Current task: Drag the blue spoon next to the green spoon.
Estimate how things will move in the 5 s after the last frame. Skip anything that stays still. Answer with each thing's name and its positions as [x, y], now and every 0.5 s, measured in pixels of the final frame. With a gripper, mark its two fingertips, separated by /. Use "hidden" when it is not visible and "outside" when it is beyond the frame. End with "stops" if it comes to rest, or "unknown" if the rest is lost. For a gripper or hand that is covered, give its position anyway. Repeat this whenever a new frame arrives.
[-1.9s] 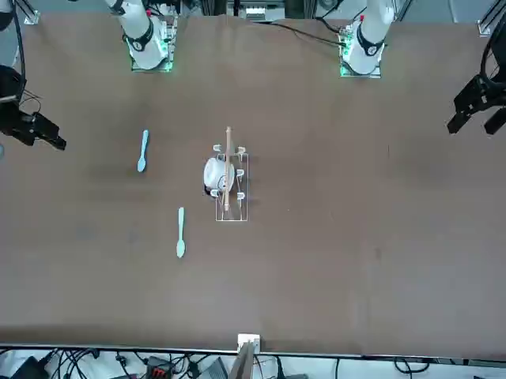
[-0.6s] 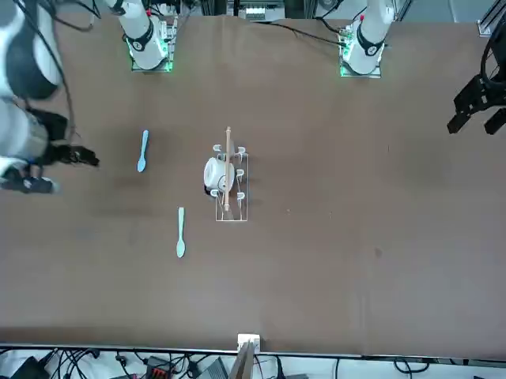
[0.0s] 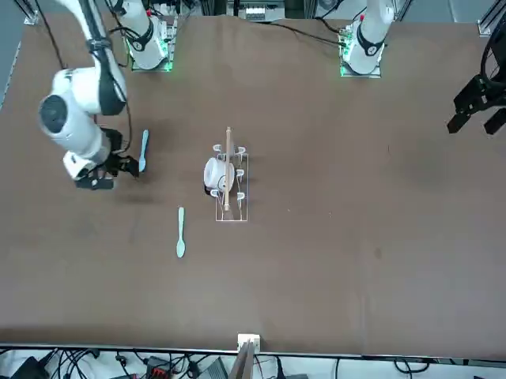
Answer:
blue spoon: [143, 152] [143, 152] [143, 152] [143, 152] [143, 152] [143, 152] [143, 152] [143, 152] [143, 158] [141, 174] [138, 200]
left gripper: [138, 174]/[119, 173] [148, 159]/[134, 158] [150, 156]/[136, 154] [152, 152]/[138, 150] [154, 149]/[139, 148] [151, 150]/[140, 148] [148, 150]/[141, 149] [147, 151]/[142, 150] [147, 157]/[141, 157] [145, 173]/[138, 172] [142, 198]/[135, 197]

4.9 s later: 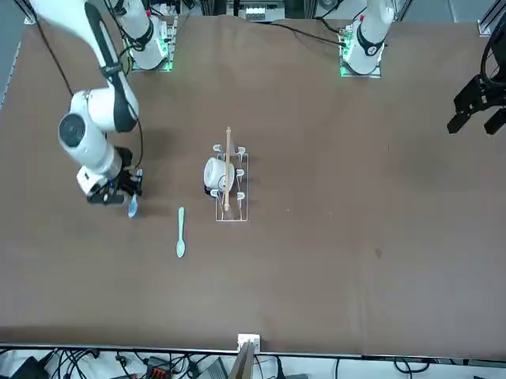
blue spoon: [136, 194] [145, 217] [151, 234] stops
left gripper: [140, 193]/[133, 192] [149, 215]/[142, 214] [157, 232]/[149, 232] [157, 233]/[149, 232] [158, 234]/[149, 233] [155, 235]/[144, 235] [128, 222]/[108, 221] [93, 190]/[65, 187] [71, 154]/[41, 148] [76, 142]/[46, 137] [75, 144]/[45, 139]

